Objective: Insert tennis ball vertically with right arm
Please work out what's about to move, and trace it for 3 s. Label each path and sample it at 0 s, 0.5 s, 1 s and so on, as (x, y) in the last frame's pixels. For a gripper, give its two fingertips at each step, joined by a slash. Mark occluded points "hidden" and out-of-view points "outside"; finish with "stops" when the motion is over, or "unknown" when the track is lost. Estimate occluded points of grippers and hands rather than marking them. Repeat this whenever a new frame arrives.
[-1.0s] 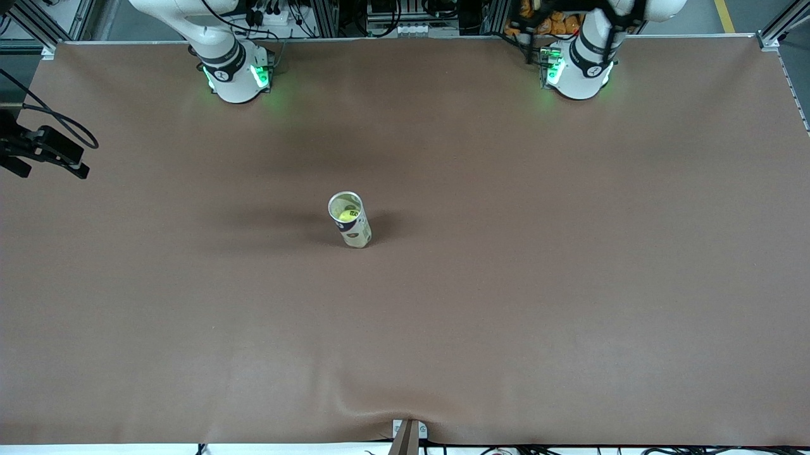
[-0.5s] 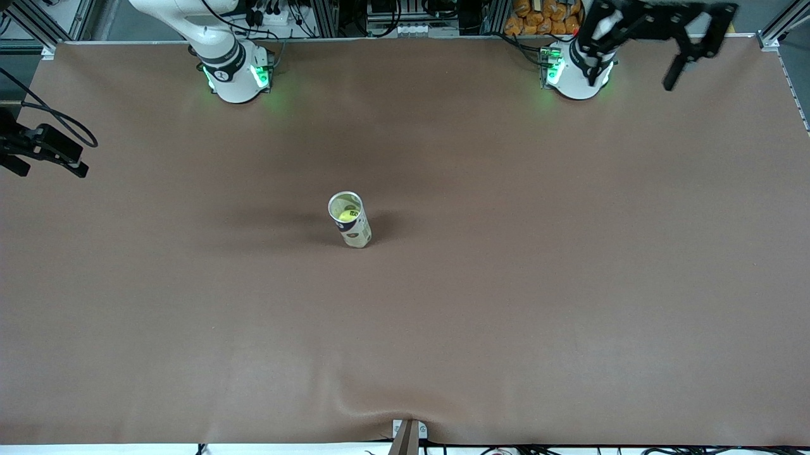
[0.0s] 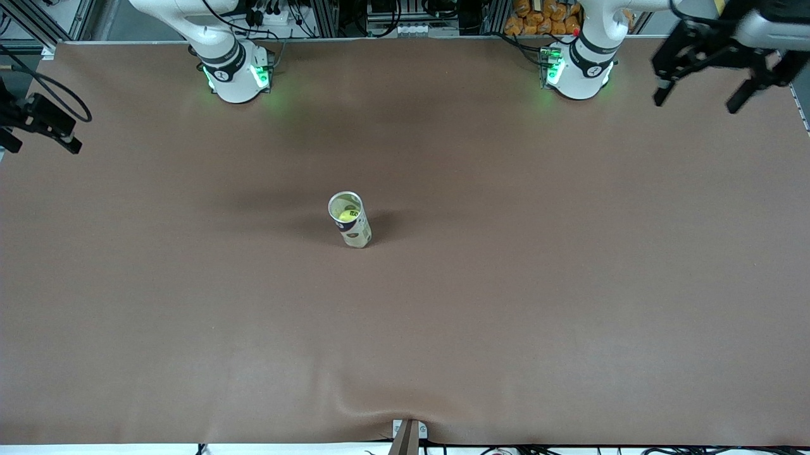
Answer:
robot's left gripper: (656, 101)/(726, 107) (702, 126)/(766, 129) (709, 141)/(769, 142) (706, 153)/(762, 152) (699, 155)/(753, 153) (684, 155)/(738, 153) (688, 151)/(743, 149)

